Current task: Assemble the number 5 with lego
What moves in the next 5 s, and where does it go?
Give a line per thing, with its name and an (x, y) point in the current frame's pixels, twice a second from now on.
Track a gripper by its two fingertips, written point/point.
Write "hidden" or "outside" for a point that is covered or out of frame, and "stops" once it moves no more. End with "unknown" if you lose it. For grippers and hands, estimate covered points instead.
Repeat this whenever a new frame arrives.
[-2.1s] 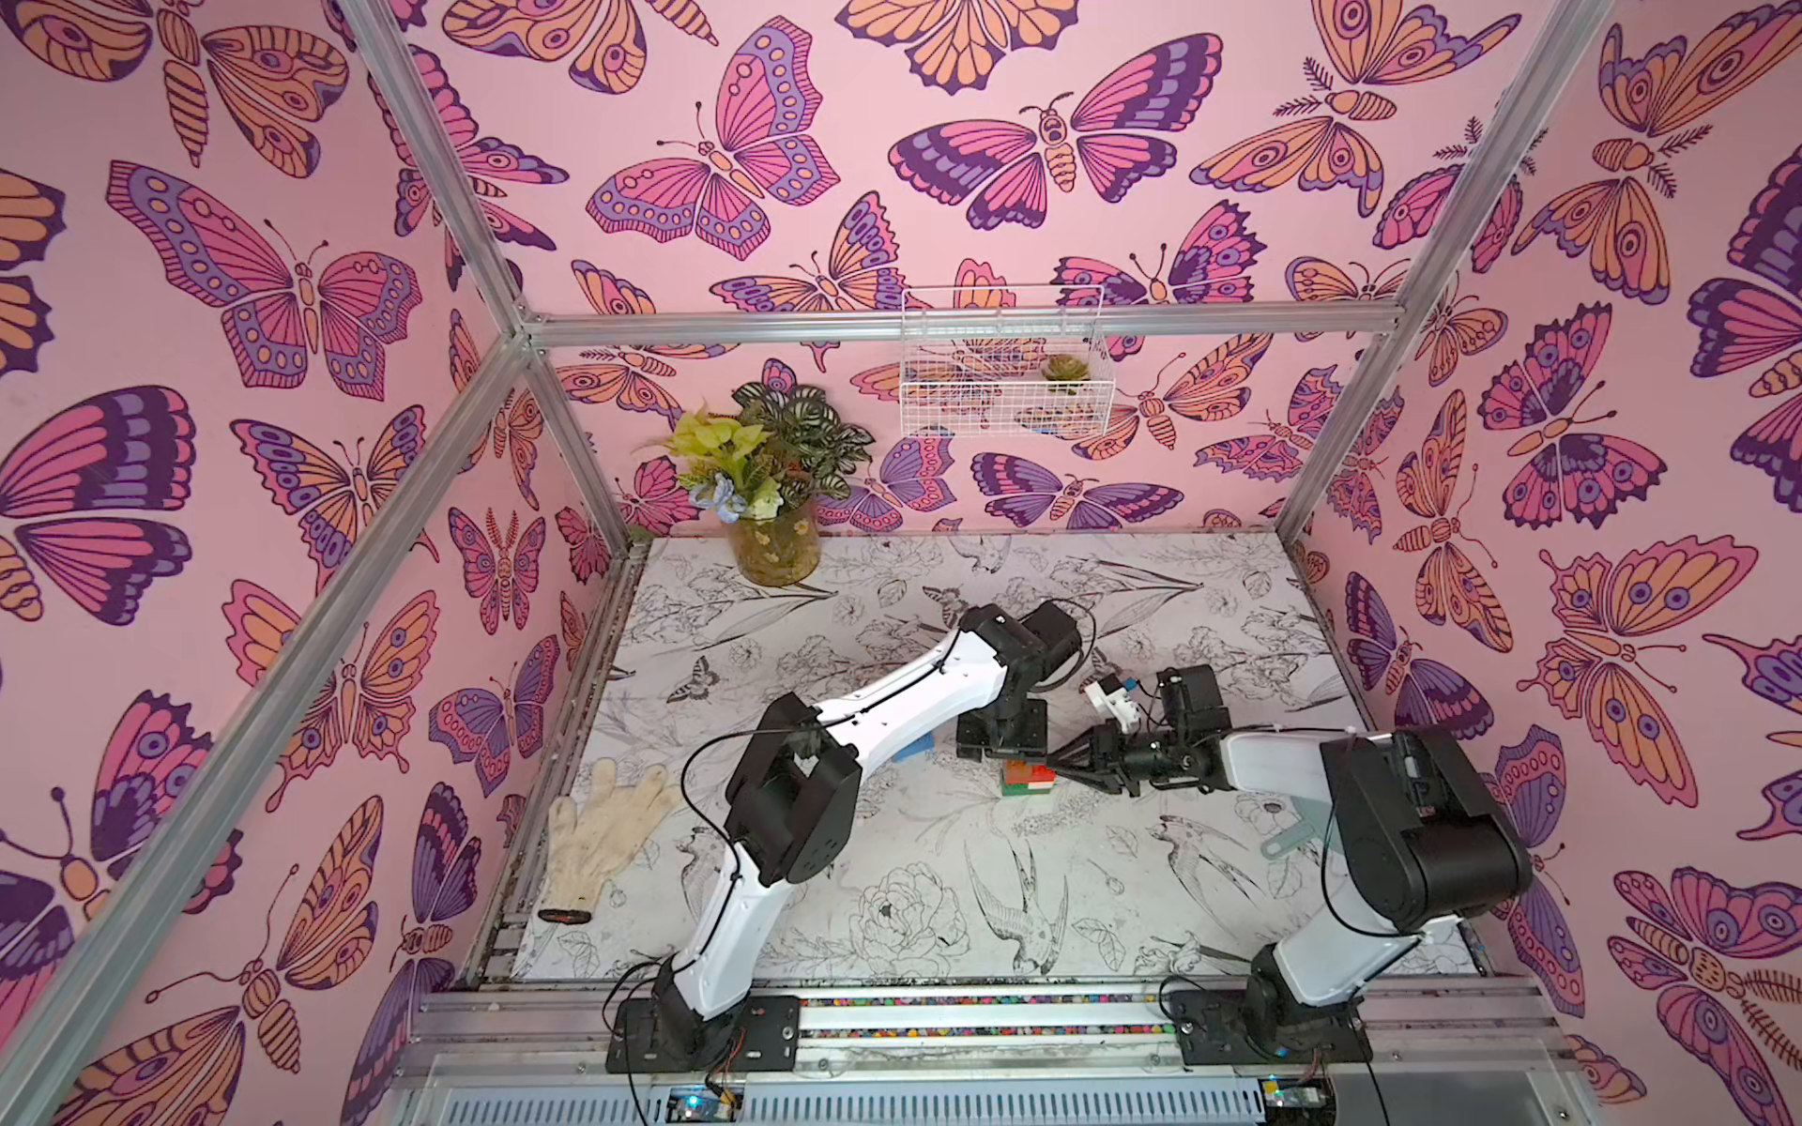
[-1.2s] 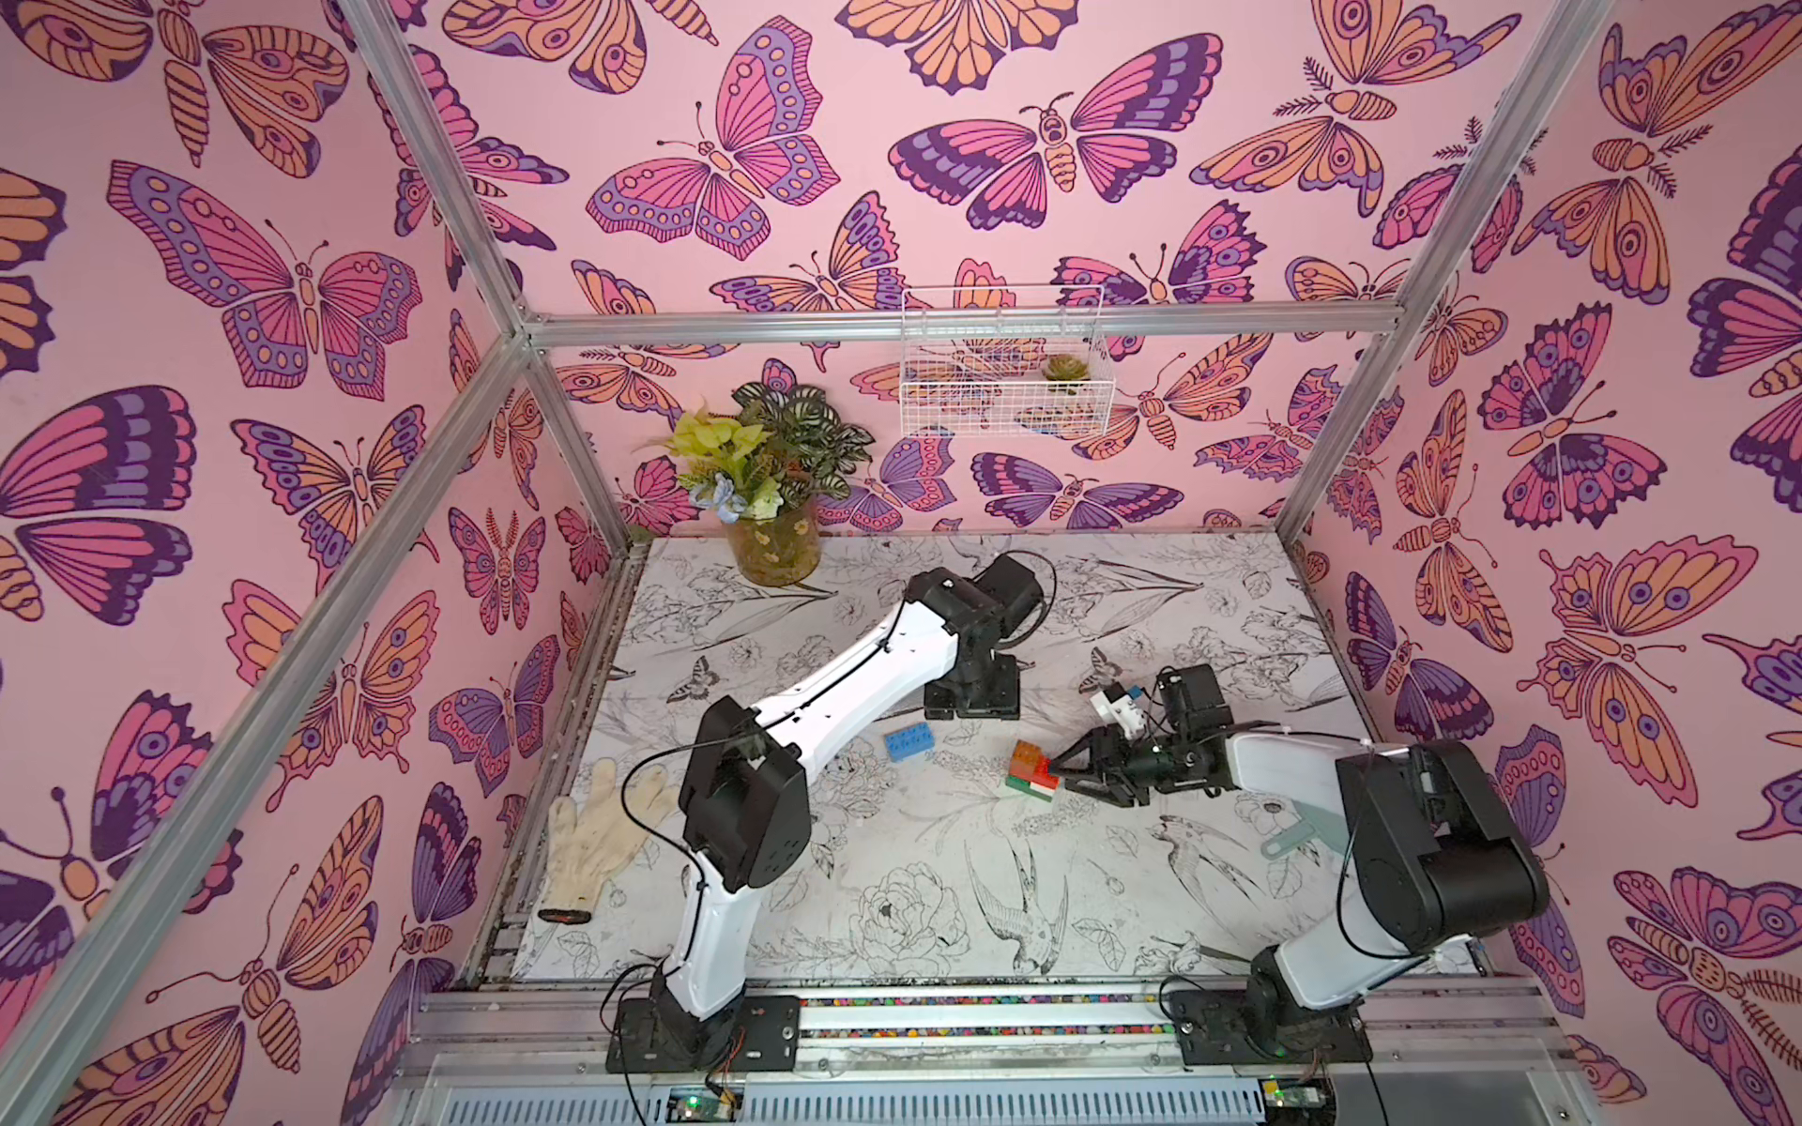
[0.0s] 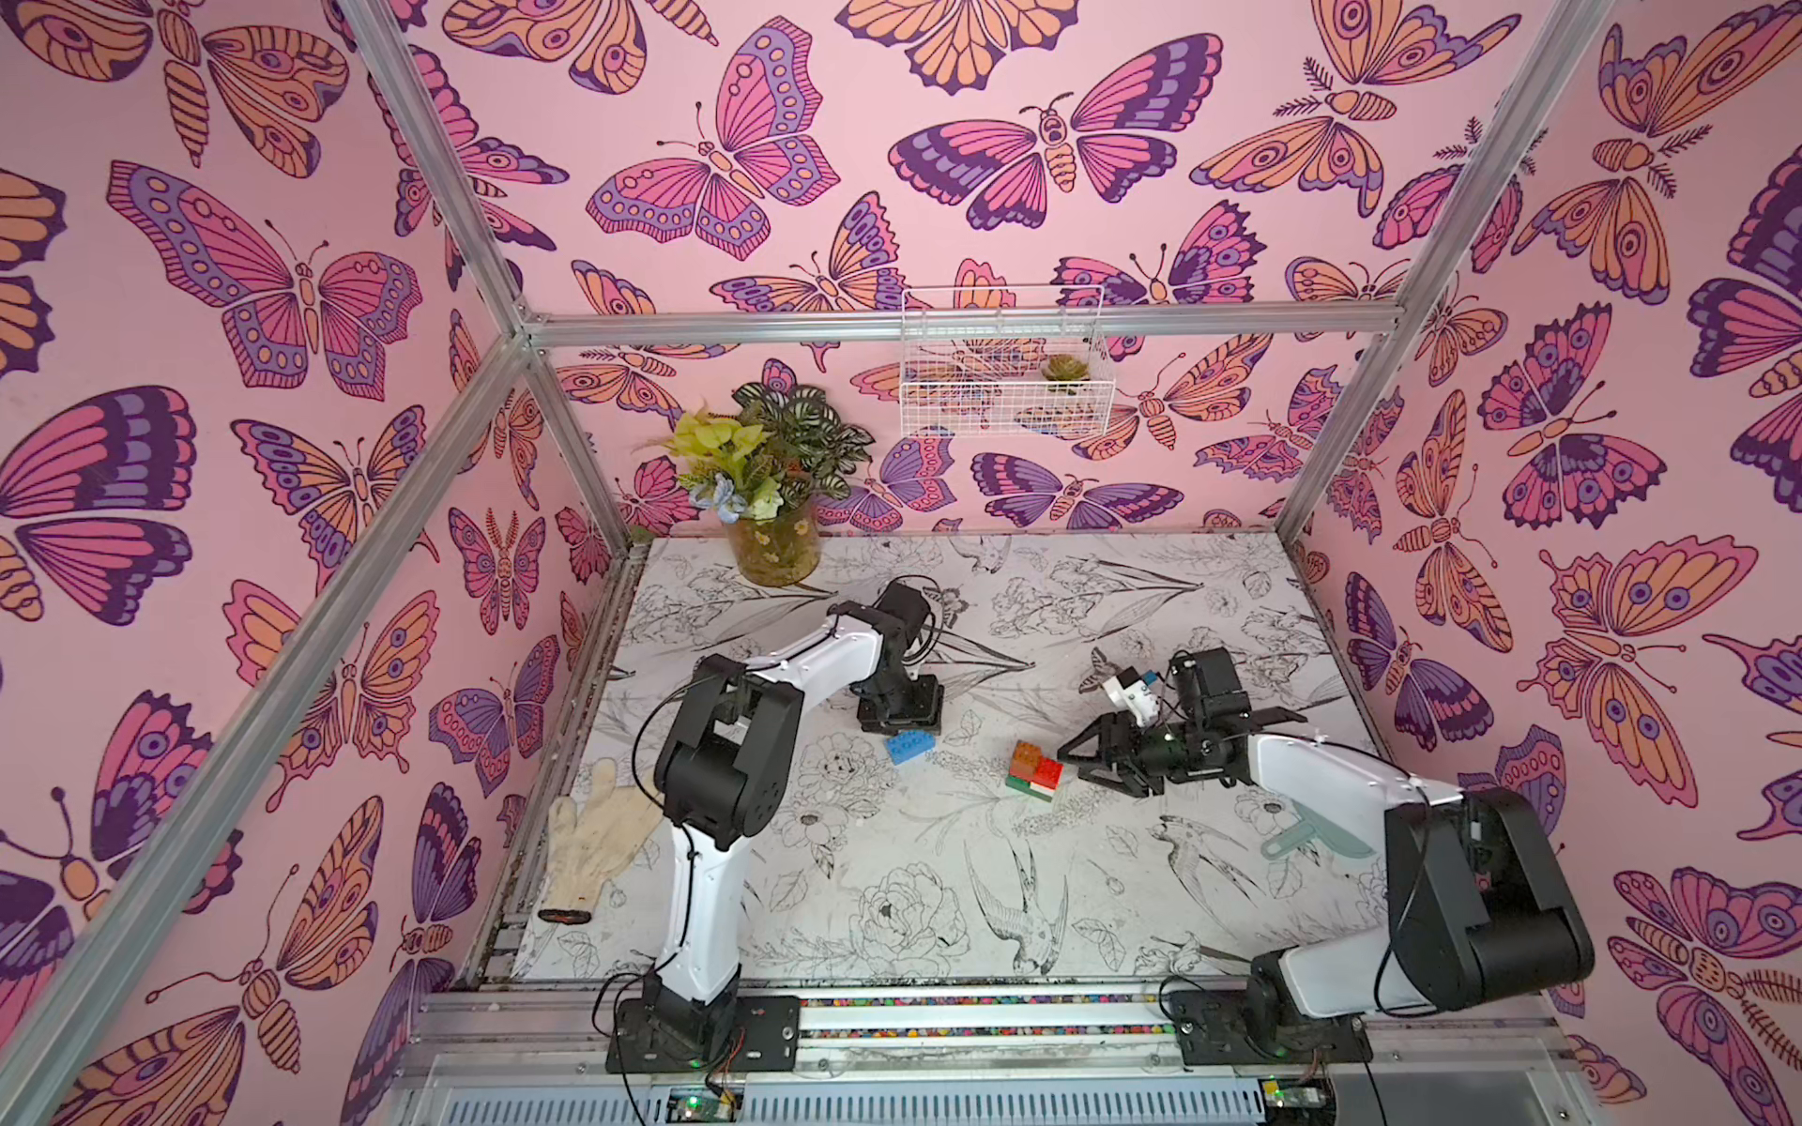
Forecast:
blue lego brick: (909, 743) (915, 760) (912, 766) hidden hidden hidden hidden (1018, 716) (1023, 735) stops
robot's left gripper: (900, 734)/(941, 734) (906, 760)/(949, 764) (904, 770)/(927, 774) (901, 750)/(924, 754) (899, 738)/(922, 742) (909, 734)/(931, 742) (968, 727)/(987, 743) (993, 728)/(1006, 748) (1001, 740)/(1010, 761) stops
robot's right gripper: (1059, 754)/(1078, 772) (1059, 752)/(1078, 770) (1059, 753)/(1078, 770) (1051, 774)/(1069, 793) (1039, 759)/(1053, 777) (1027, 730)/(1039, 746) (1034, 742)/(1047, 756) stops

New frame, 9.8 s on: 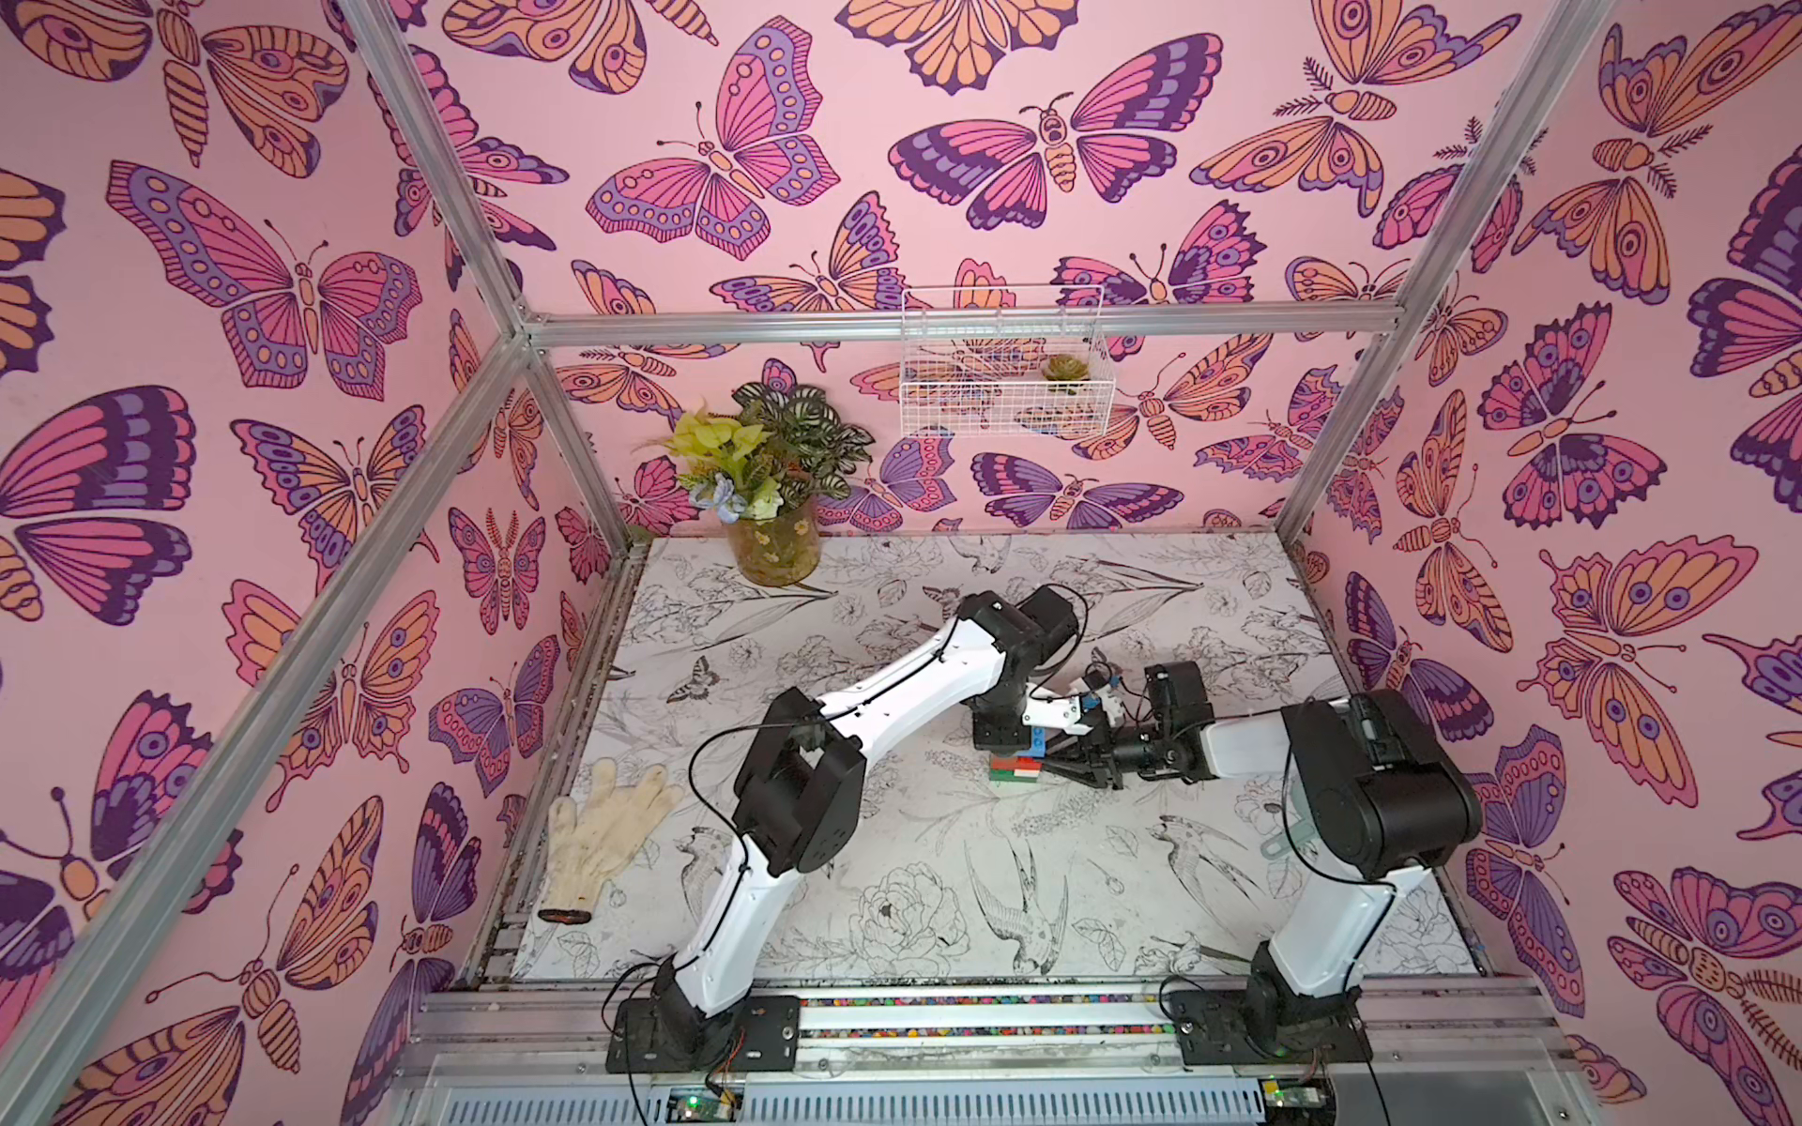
robot's left gripper: (1006, 736)/(1007, 758) (1006, 738)/(1006, 759) (1006, 738)/(1006, 759) (1005, 737)/(1006, 759) (995, 733)/(998, 791) (995, 728)/(999, 793) (1000, 700)/(1007, 767) (985, 679)/(996, 752) (975, 652)/(1004, 719) (955, 644)/(1000, 705) (929, 697)/(979, 754)

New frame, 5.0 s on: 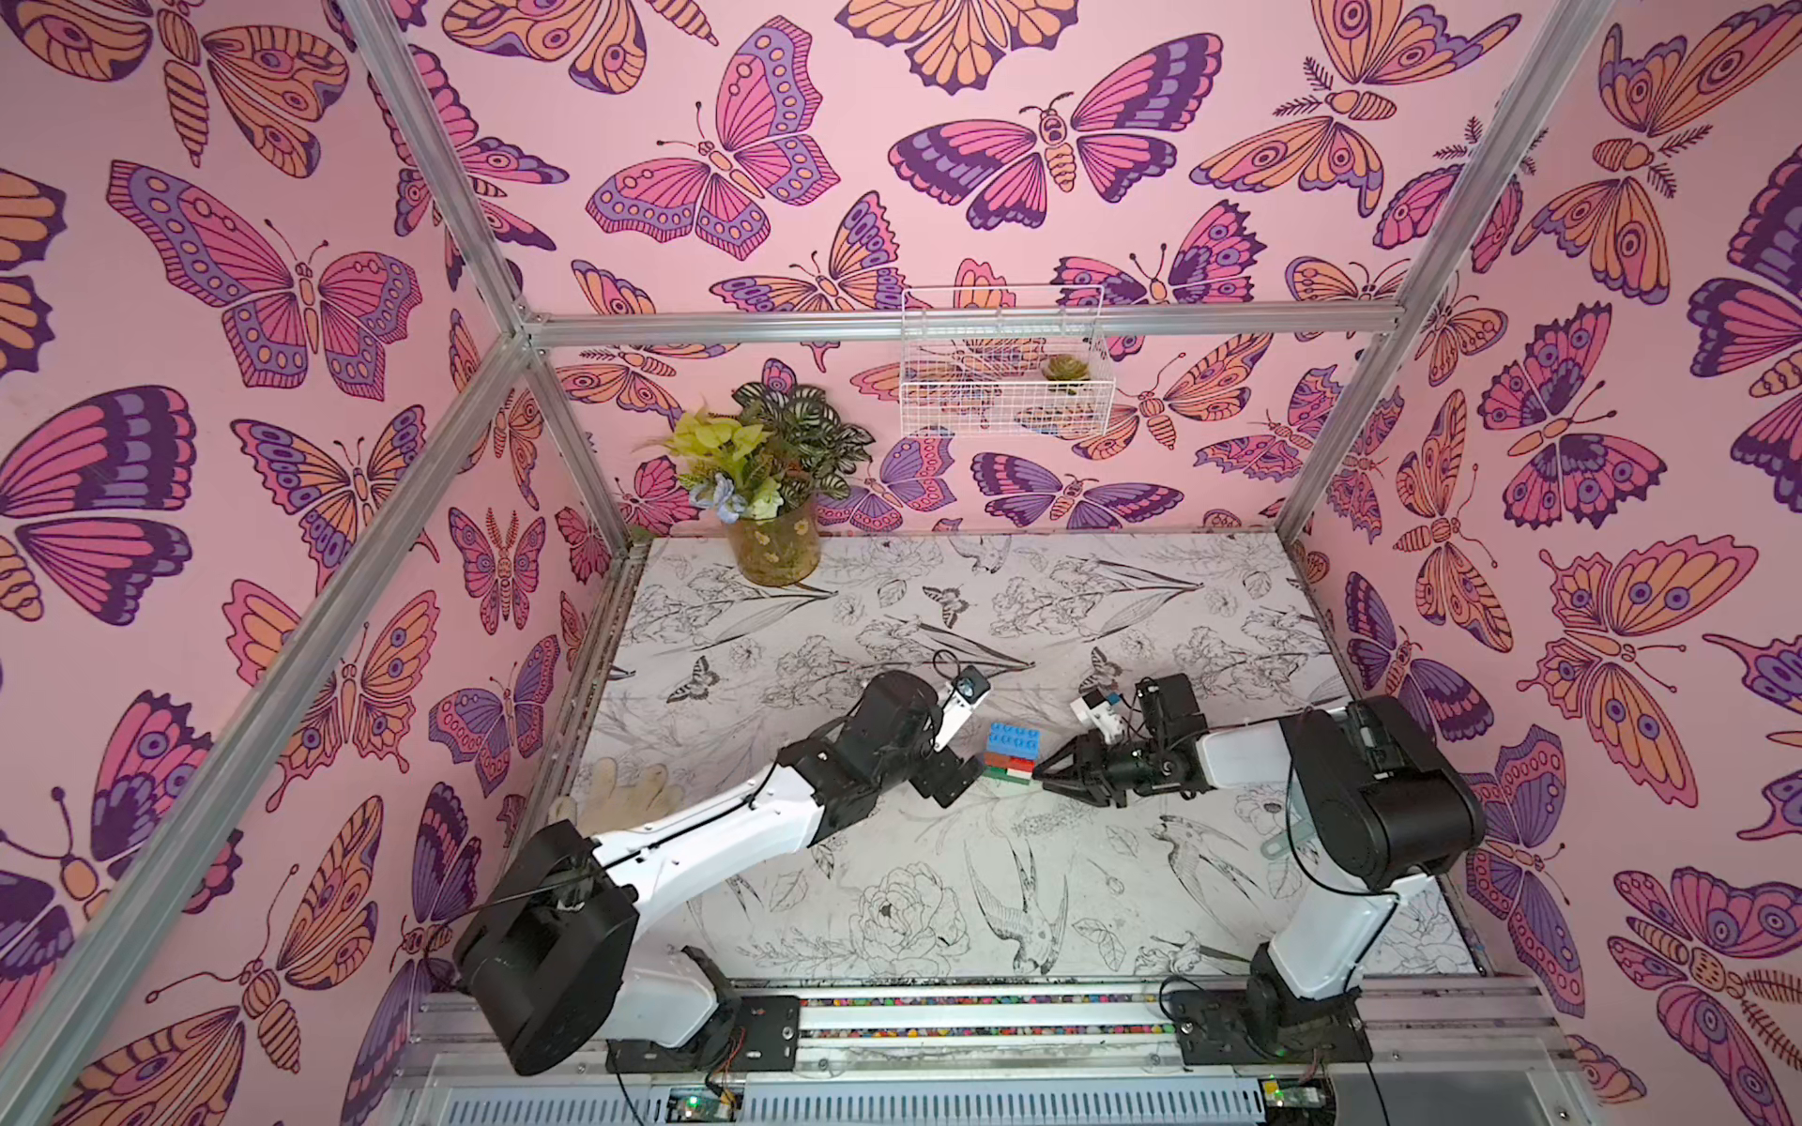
blue lego brick: (1014, 740) (1002, 737) (994, 735) (994, 735) (994, 735) (994, 735) (995, 735) (997, 735) (997, 727) (968, 737) hidden
multicolored lego stack: (1008, 763) (996, 756) (988, 752) (988, 752) (988, 752) (988, 752) (988, 752) (988, 752) (986, 749) hidden (873, 825)
robot's left gripper: (929, 698)/(979, 754) (926, 747)/(975, 804) (946, 747)/(994, 801) (952, 732)/(1001, 781) (959, 731)/(1004, 777) (968, 725)/(1009, 766) (972, 732)/(1010, 773) (976, 738)/(1007, 770) (973, 734)/(1005, 764) (933, 755)/(973, 777) (860, 809)/(907, 821)

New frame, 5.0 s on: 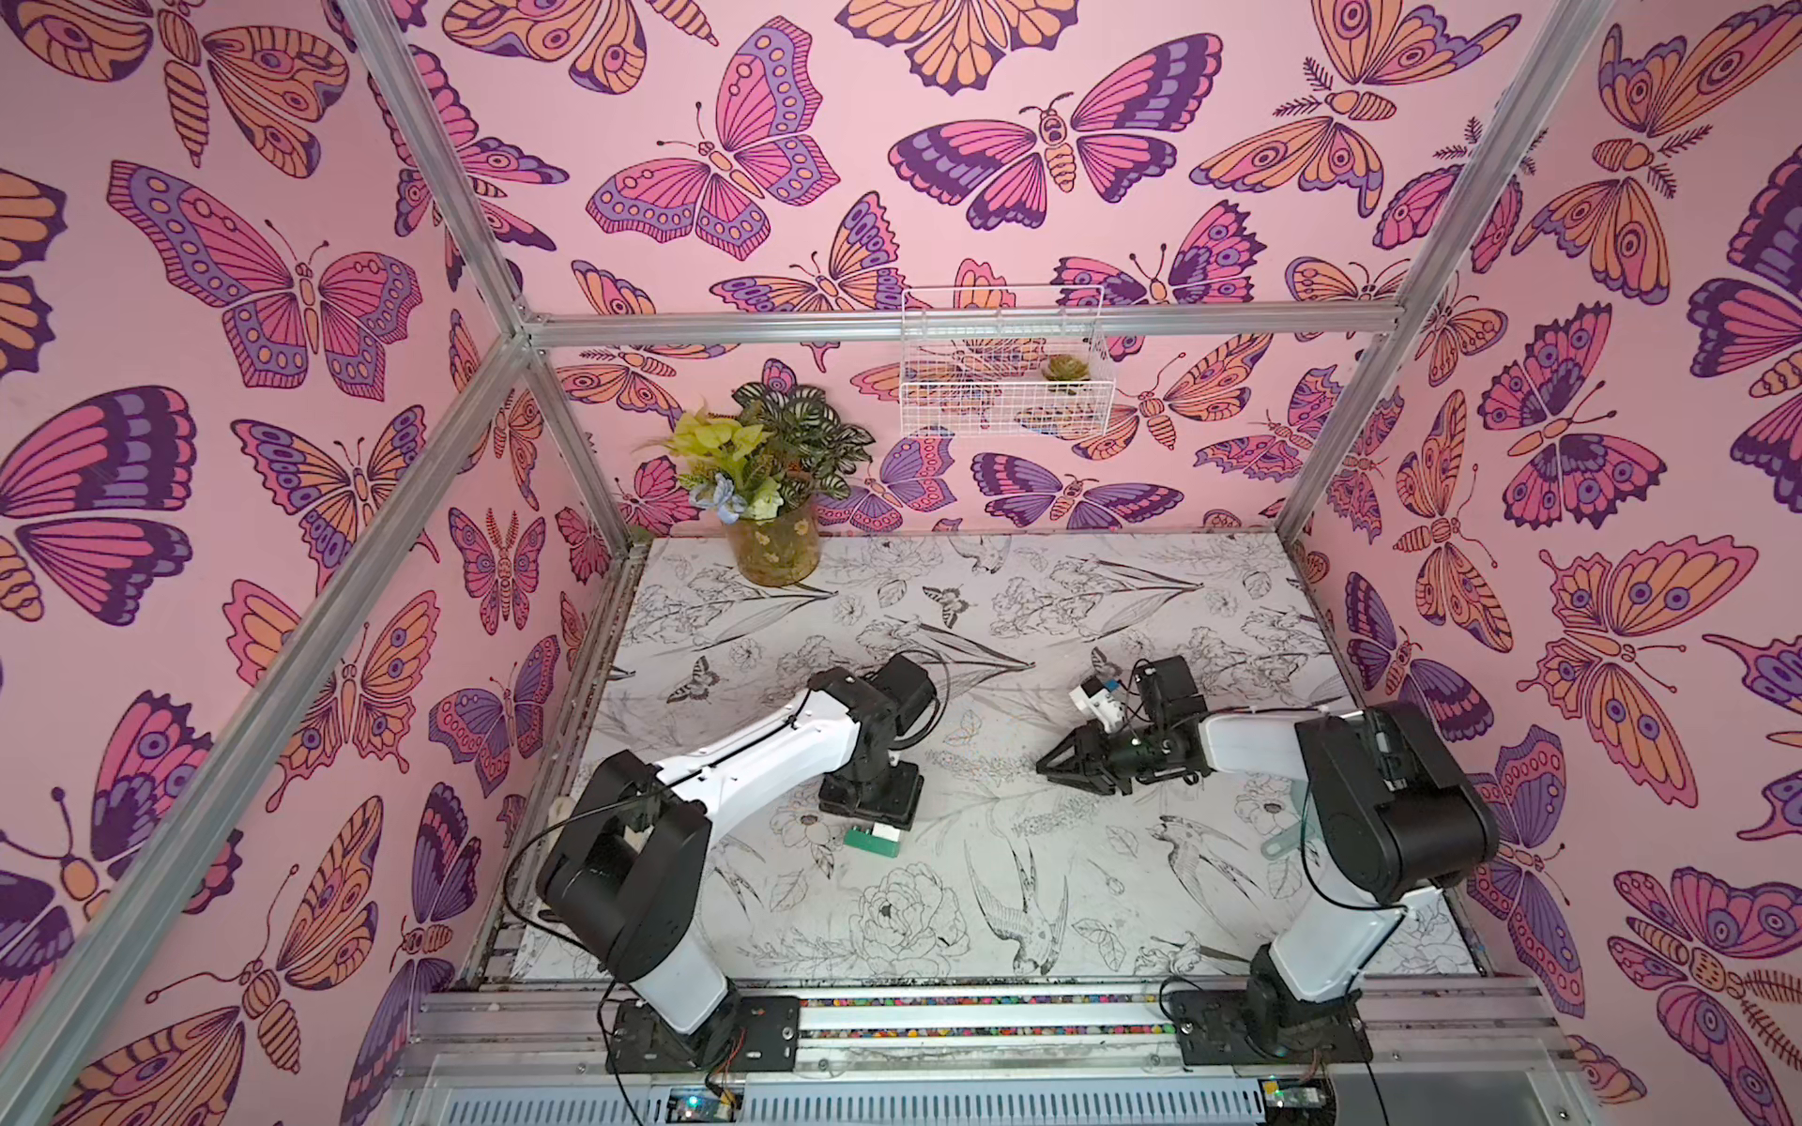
robot's left gripper: (855, 813)/(903, 824) (830, 839)/(881, 836) (840, 846)/(890, 840) (839, 854)/(892, 848) (829, 850)/(904, 843) (826, 716)/(897, 733) (733, 671)/(802, 679) (704, 687)/(773, 686) (702, 697)/(770, 693) (701, 695)/(770, 691) (715, 725)/(784, 727)
robot's right gripper: (1037, 767)/(1048, 776) (1032, 772)/(1042, 780) (1033, 776)/(1043, 784) (1033, 778)/(1044, 786) (1034, 777)/(1050, 787) (1043, 756)/(1089, 768) (1135, 697)/(1205, 702) (1191, 689)/(1267, 705) (1200, 697)/(1272, 714) (1189, 677)/(1260, 691) (1188, 680)/(1259, 693)

